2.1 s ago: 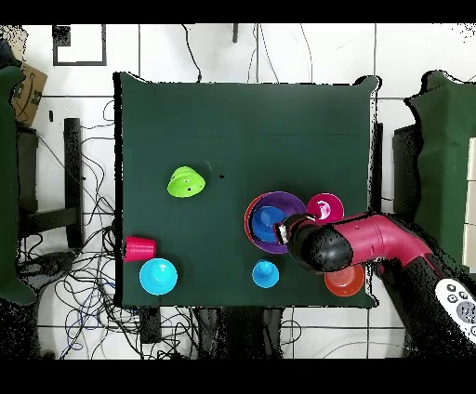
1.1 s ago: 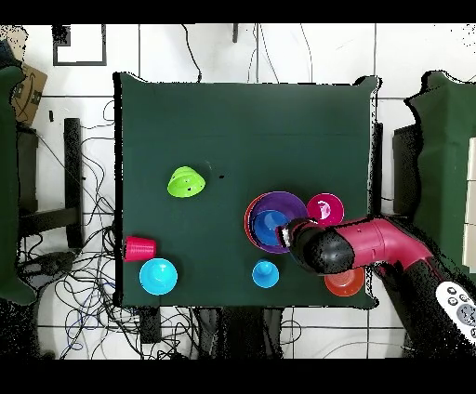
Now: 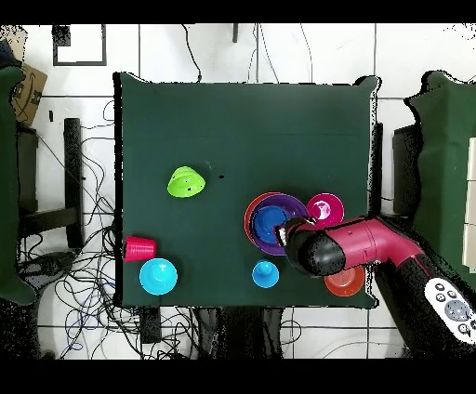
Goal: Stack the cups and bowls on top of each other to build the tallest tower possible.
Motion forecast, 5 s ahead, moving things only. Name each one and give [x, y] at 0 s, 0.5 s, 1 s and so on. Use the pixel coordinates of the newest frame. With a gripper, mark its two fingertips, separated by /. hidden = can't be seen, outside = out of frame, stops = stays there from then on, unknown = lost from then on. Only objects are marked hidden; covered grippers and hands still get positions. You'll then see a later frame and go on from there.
gripper: [287, 221]/[291, 220] [282, 223]/[296, 218] [284, 223]/[298, 219] [304, 217]/[319, 214] [299, 203]/[316, 200] [284, 185]/[301, 181] [279, 184]/[295, 181] [275, 188]/[290, 185] [279, 188]/[293, 184] [281, 182]/[296, 178] [282, 179]/[297, 175]

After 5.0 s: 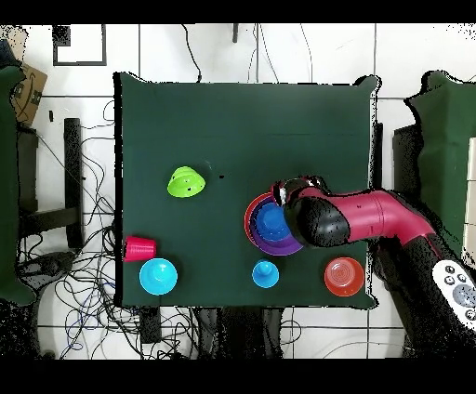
gripper: [282, 179]/[297, 175] [283, 179]/[298, 175] [298, 182]/[313, 180] [307, 188]/[322, 186] [305, 192]/[320, 190] [306, 200]/[321, 198] [313, 204]/[328, 202] [325, 208]/[340, 205] [323, 206]/[338, 202] [323, 204]/[338, 199] [327, 202]/[342, 197]

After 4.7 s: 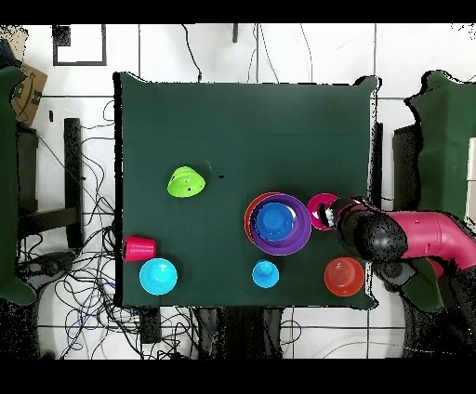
gripper: [325, 203]/[340, 198] [327, 202]/[342, 198] [329, 202]/[344, 198] [338, 201]/[353, 198] [340, 199]/[355, 196] [340, 199]/[355, 196] [340, 199]/[355, 196] [340, 199]/[355, 196] [341, 197]/[356, 194] [343, 195]/[358, 192] [343, 193]/[359, 190]

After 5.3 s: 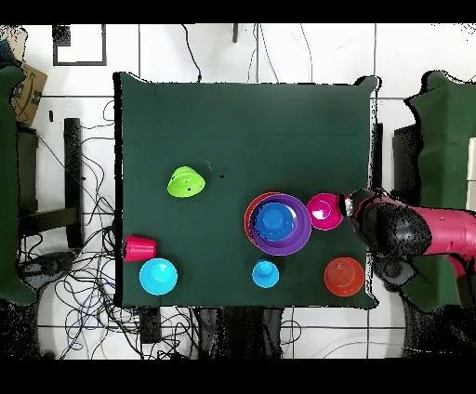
gripper: [342, 192]/[358, 189] [332, 192]/[347, 189] [328, 192]/[342, 189] [327, 190]/[342, 187] [326, 191]/[341, 187] [327, 191]/[341, 187] [328, 189]/[343, 186] [350, 201]/[365, 196] [365, 226]/[378, 217] [362, 230]/[373, 218] [337, 228]/[346, 215]

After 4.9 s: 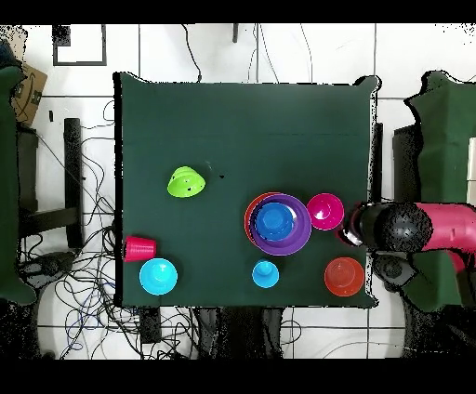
blue bowl: [275, 222] [275, 221] [275, 221] [276, 219] [282, 210] [278, 201] [260, 209] [250, 209] stops
large purple bowl: [280, 225] [280, 224] [280, 224] [282, 220] [285, 206] [279, 193] [267, 202] [261, 204] stops
large red bowl: [274, 222] [274, 222] [274, 222] [275, 220] [286, 212] [290, 201] [284, 203] [280, 202] stops
pink bowl: [326, 212] [326, 212] [326, 212] [326, 212] [332, 205] hidden hidden hidden [337, 198] stops
gripper: [342, 228]/[351, 216] [320, 225]/[327, 212] [307, 214]/[313, 201] [298, 200]/[304, 188] [285, 184]/[291, 172] [258, 179]/[263, 166] [243, 177]/[248, 164] [269, 171]/[275, 157] [269, 169]/[277, 156] [268, 166]/[277, 153] [265, 161]/[274, 148]

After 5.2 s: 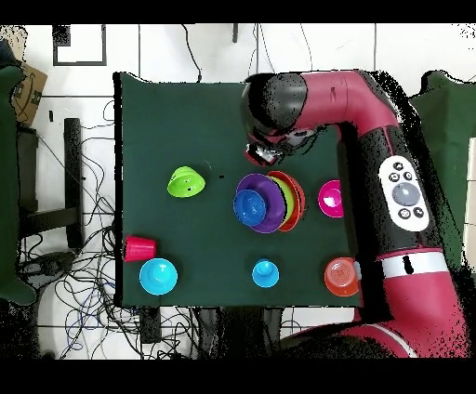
gripper: [265, 161]/[274, 148] [268, 163]/[278, 149] [280, 159]/[291, 145] [295, 160]/[306, 146] [305, 161]/[316, 148] [305, 162]/[316, 149] [298, 154]/[309, 140] [292, 147]/[303, 134] [291, 140]/[303, 127] [286, 142]/[297, 129] [284, 146]/[295, 133]

